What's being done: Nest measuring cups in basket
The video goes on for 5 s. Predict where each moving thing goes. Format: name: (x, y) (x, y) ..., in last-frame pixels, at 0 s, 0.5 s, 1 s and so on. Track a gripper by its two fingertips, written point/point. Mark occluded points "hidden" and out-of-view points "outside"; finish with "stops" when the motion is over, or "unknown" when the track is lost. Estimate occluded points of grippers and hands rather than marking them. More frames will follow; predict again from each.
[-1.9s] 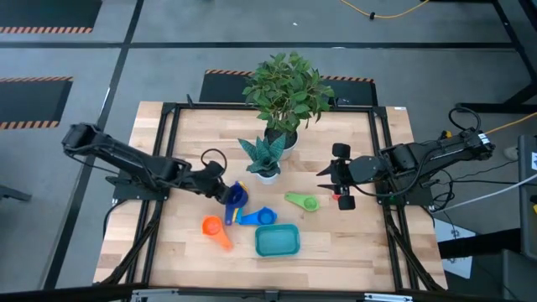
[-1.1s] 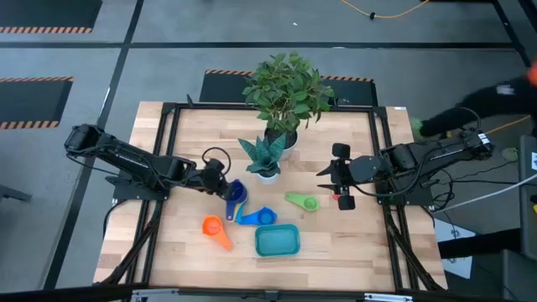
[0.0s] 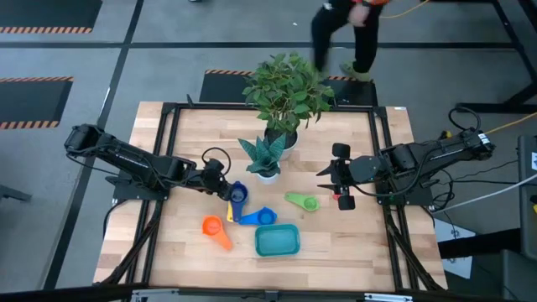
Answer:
orange measuring cup: (216, 231) (216, 231) (216, 231) (216, 231) (216, 231) (215, 231) (211, 234) (228, 234) (234, 223) (235, 210) (237, 199)
robot's left gripper: (229, 188)/(233, 190) (225, 204)/(228, 207) (221, 213)/(224, 215) (203, 227)/(207, 230) (201, 222)/(205, 226) (200, 223)/(205, 226) (204, 225)/(204, 226) (223, 234)/(223, 234) (241, 212)/(241, 212) (232, 196)/(232, 196) (230, 192)/(230, 192)

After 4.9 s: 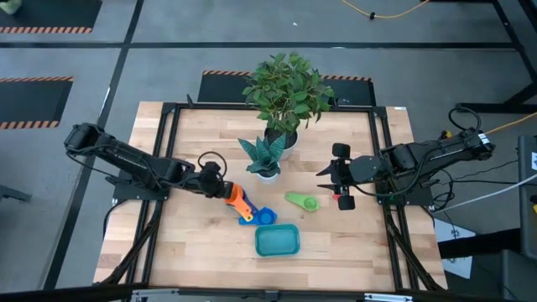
robot's left gripper: (230, 193)/(230, 193) (229, 192)/(231, 192) (225, 193)/(229, 194) (224, 196)/(227, 197) (218, 213)/(221, 214) (226, 211)/(229, 213) (222, 199)/(226, 200) (221, 188)/(224, 190) (226, 189)/(229, 191) (252, 189)/(251, 193) (278, 205)/(277, 211)

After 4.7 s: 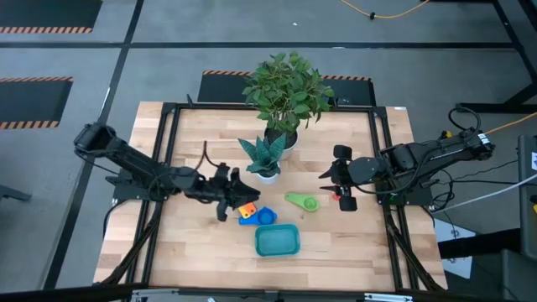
robot's left gripper: (260, 193)/(259, 198) (288, 214)/(287, 220) (299, 206)/(297, 212) (284, 200)/(283, 205) (284, 203)/(283, 208) (283, 209)/(281, 213) (275, 209)/(273, 214) (273, 209)/(271, 213) (271, 211)/(271, 211) (272, 210)/(272, 211) (274, 202)/(274, 202)

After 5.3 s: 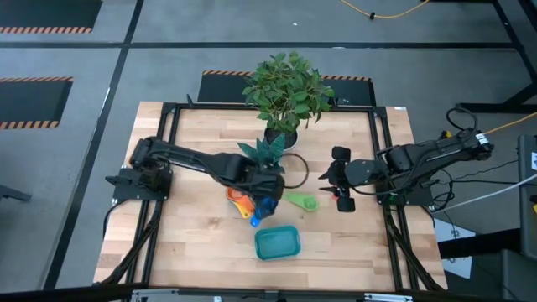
bright blue measuring cup: (264, 208) (256, 204) (248, 200) (241, 197) stops
robot's left gripper: (266, 192)/(266, 192) (244, 188)/(244, 188) (230, 190)/(230, 190) (229, 186)/(230, 186) (229, 186)/(230, 186) (223, 187)/(227, 188) (217, 194)/(222, 197) (221, 214)/(224, 217) (223, 215)/(226, 218) (226, 213)/(230, 216) (228, 214)/(231, 216)
robot's right gripper: (320, 188)/(320, 179) (319, 190)/(317, 181) (319, 190)/(318, 180) (319, 190)/(318, 180) (319, 190)/(318, 180) (319, 190)/(318, 180) (315, 190)/(314, 181) (293, 200)/(292, 191) (275, 206)/(274, 197) (265, 204)/(264, 196) (259, 203)/(259, 195)

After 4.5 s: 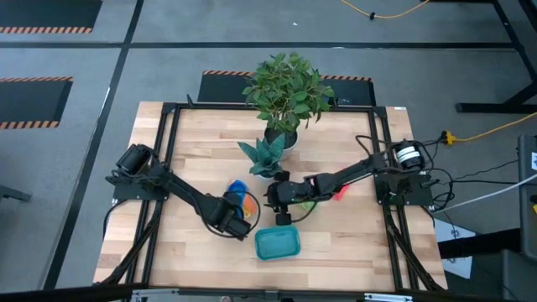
robot's left gripper: (226, 213)/(230, 216) (228, 214)/(231, 216) (232, 215)/(235, 217) (236, 212)/(239, 215) (238, 212)/(242, 214) (237, 212)/(241, 215) (237, 213)/(240, 216) (237, 213)/(240, 216) (238, 210)/(242, 213) (239, 209)/(243, 211) (236, 214)/(240, 216)
robot's right gripper: (265, 204)/(264, 196) (259, 203)/(259, 195) (256, 207)/(255, 199) (256, 207)/(255, 199) (255, 210)/(254, 202) (255, 211)/(254, 203) (255, 206)/(254, 198) (257, 206)/(257, 198) (258, 198)/(258, 190) (255, 207)/(255, 199) (256, 212)/(255, 205)

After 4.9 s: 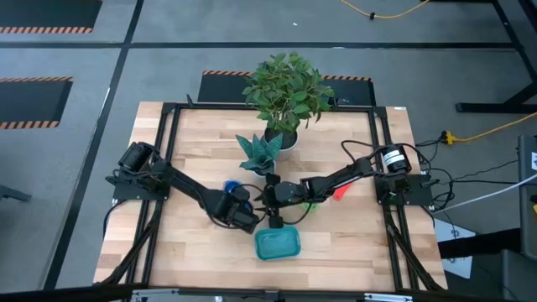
red measuring cup: (343, 182) (343, 182) (343, 182) (343, 182) (343, 182) (343, 182) (344, 183) (344, 186) (333, 184) (310, 185) (295, 192)
robot's left gripper: (239, 210)/(242, 213) (230, 229)/(233, 233) (239, 222)/(242, 226) (240, 221)/(243, 225) (240, 221)/(243, 225) (240, 221)/(243, 225) (240, 221)/(243, 225) (240, 221)/(243, 225) (243, 223)/(246, 227) (256, 227)/(258, 231) (265, 229)/(268, 233)
robot's right gripper: (255, 209)/(254, 201) (276, 207)/(274, 199) (330, 183)/(331, 175) (356, 169)/(361, 163) (351, 175)/(356, 170) (350, 175)/(355, 171) (350, 175)/(354, 172) (351, 176)/(351, 176) (336, 173)/(336, 173) (307, 167)/(307, 166) (289, 179)/(289, 179)

